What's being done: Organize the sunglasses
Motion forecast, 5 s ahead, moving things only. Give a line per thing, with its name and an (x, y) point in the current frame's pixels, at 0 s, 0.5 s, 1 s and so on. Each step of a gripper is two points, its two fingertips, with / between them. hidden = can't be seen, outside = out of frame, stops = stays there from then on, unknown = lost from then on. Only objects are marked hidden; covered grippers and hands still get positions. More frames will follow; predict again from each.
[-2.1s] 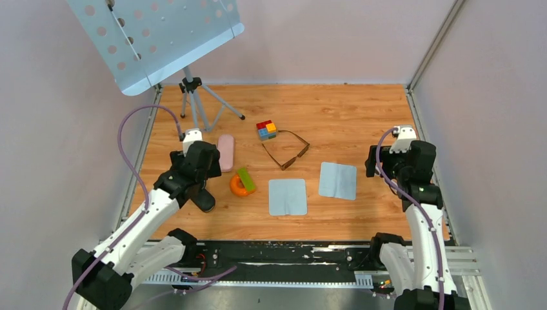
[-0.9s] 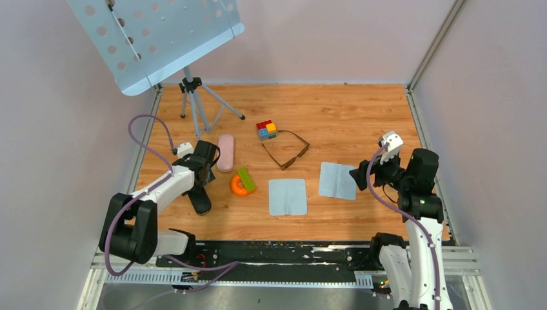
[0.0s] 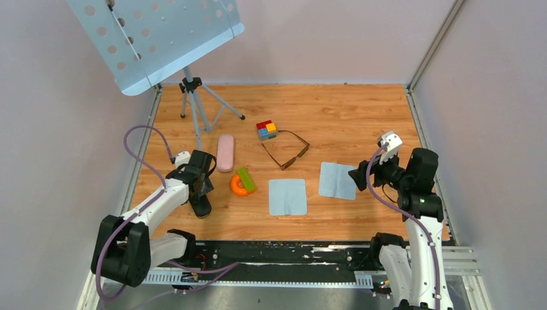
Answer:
black glasses case: (198, 199) (206, 193) (247, 180) (287, 175) (303, 174) (314, 172) (313, 168) (311, 168) (309, 169) (304, 171) (304, 172)
robot's left gripper: (186, 198)/(202, 189) (192, 193)/(206, 186) (246, 173)/(256, 174) (289, 173)/(295, 177) (310, 168)/(315, 170) (315, 167)/(319, 169) (311, 162)/(314, 162) (313, 163)/(316, 164) (311, 164)/(314, 165) (301, 165)/(306, 167) (297, 165)/(302, 167)
robot's right gripper: (350, 171)/(370, 159) (349, 172)/(369, 159) (340, 172)/(355, 159) (320, 165)/(328, 153) (305, 162)/(310, 156) (310, 161)/(310, 153) (316, 162)/(314, 154) (315, 159)/(314, 155) (315, 161)/(314, 157) (315, 167)/(313, 164) (315, 169)/(315, 165)

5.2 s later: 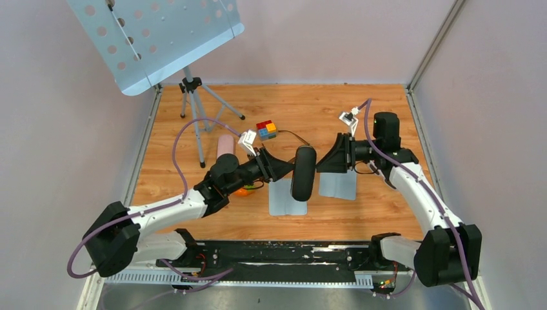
black glasses case: (303, 173) (292, 174) (285, 176) (284, 177) (283, 176) (283, 177) (283, 184) (283, 189) (283, 190) (284, 191) (281, 200)
robot's left gripper: (290, 165)/(295, 165) (284, 174)/(291, 174) (246, 178)/(262, 174) (231, 186)/(247, 181) (230, 186)/(247, 181) (230, 185)/(247, 182) (245, 169)/(260, 182) (270, 176)/(276, 198) (284, 183)/(284, 200) (285, 188)/(285, 201) (280, 198)/(281, 210)
robot's right gripper: (316, 169)/(316, 167) (315, 167)/(315, 167) (306, 182)/(311, 170) (294, 182)/(298, 166) (290, 189)/(294, 171) (291, 185)/(294, 172) (296, 189)/(296, 183) (293, 193)/(291, 194) (293, 195)/(292, 197) (293, 196)/(292, 197) (295, 185)/(293, 188)

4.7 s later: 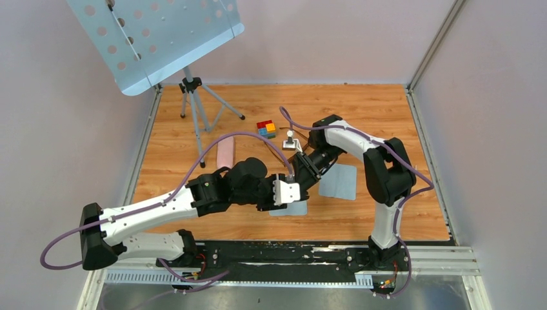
black glasses case: (284, 191) (279, 206) (283, 201) (299, 194) (299, 192) (299, 192) (305, 186) (299, 169) (295, 155) stops
robot's left gripper: (284, 190)/(285, 203) (280, 200)/(282, 211) (281, 196)/(286, 202) (297, 192)/(301, 193) (300, 189)/(303, 189) (298, 189)/(303, 188) (269, 153)/(281, 159) (262, 154)/(277, 157) (275, 153)/(287, 153) (281, 154)/(289, 152) (279, 164)/(285, 159)
robot's right gripper: (294, 195)/(292, 197) (300, 171)/(297, 170) (326, 179)/(327, 152) (318, 202)/(304, 178) (313, 200)/(300, 180) (311, 197)/(301, 182) (312, 195)/(311, 179) (296, 170)/(301, 165) (298, 162)/(302, 159) (298, 160)/(301, 158) (302, 150)/(306, 150)

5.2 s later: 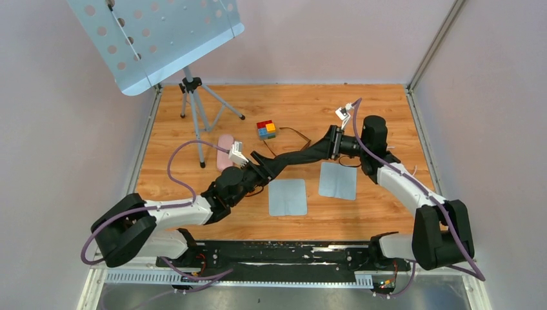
black glasses case: (296, 158) (289, 182) (280, 214) (264, 219) (257, 219) (262, 223) (266, 225) stops
robot's left gripper: (279, 165)/(286, 160) (284, 167)/(291, 163) (279, 159)/(292, 156) (249, 188)/(264, 185) (248, 207)/(267, 207) (257, 217)/(276, 219) (259, 229)/(277, 230) (226, 210)/(243, 203) (192, 211)/(210, 202) stops
robot's right gripper: (303, 152)/(307, 152) (303, 169)/(303, 169) (309, 172)/(316, 168) (298, 199)/(304, 186) (299, 196)/(306, 182) (302, 198)/(310, 182) (296, 212)/(302, 197) (275, 216)/(282, 195) (260, 231)/(274, 210) (258, 232)/(272, 213) (259, 231)/(272, 214)

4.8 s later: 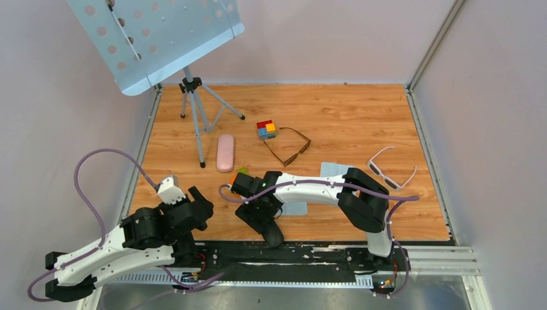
black glasses case: (268, 225) (270, 222) (279, 202) (288, 193) (288, 191) (290, 187) (292, 183) (293, 179) (294, 175) (297, 174) (300, 173)
robot's left gripper: (193, 212)/(211, 203) (194, 212)/(212, 203) (211, 202)/(229, 196) (253, 180)/(269, 180) (270, 180)/(280, 181) (274, 182)/(282, 180) (274, 183)/(282, 177) (271, 183)/(278, 177) (254, 206)/(264, 201) (254, 194)/(269, 191) (275, 175)/(288, 175)
robot's right gripper: (259, 232)/(273, 215) (261, 227)/(272, 214) (268, 203)/(278, 194) (283, 190)/(288, 185) (282, 189)/(285, 185) (284, 184)/(287, 181) (285, 180)/(289, 179) (284, 177)/(288, 177) (290, 165)/(290, 165) (292, 170)/(294, 168) (294, 170)/(298, 168)

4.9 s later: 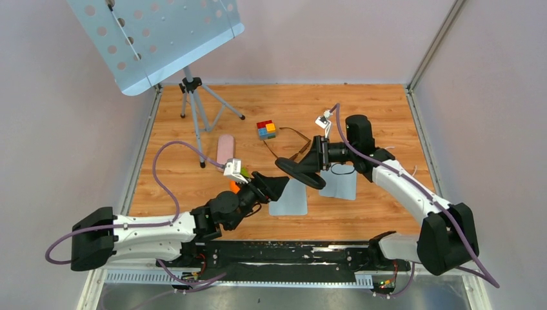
black glasses case: (300, 173) (302, 170) (305, 167) (308, 167) (310, 168) (311, 166) (312, 165) (309, 169) (306, 175) stops
robot's left gripper: (274, 177)/(287, 176) (279, 170)/(289, 168) (287, 175)/(291, 168) (281, 193)/(290, 186) (284, 157)/(299, 156) (291, 154)/(303, 154) (301, 154)/(305, 154) (303, 159)/(307, 160) (299, 158)/(304, 161) (302, 160)/(306, 163) (302, 161)/(308, 165)
robot's right gripper: (294, 169)/(298, 168) (296, 169)/(300, 168) (299, 162)/(301, 163) (305, 155)/(306, 156) (306, 162)/(308, 161) (307, 159)/(307, 159) (308, 161)/(308, 161) (310, 170)/(309, 168) (311, 180)/(310, 175) (307, 182)/(306, 178) (307, 179)/(305, 176)

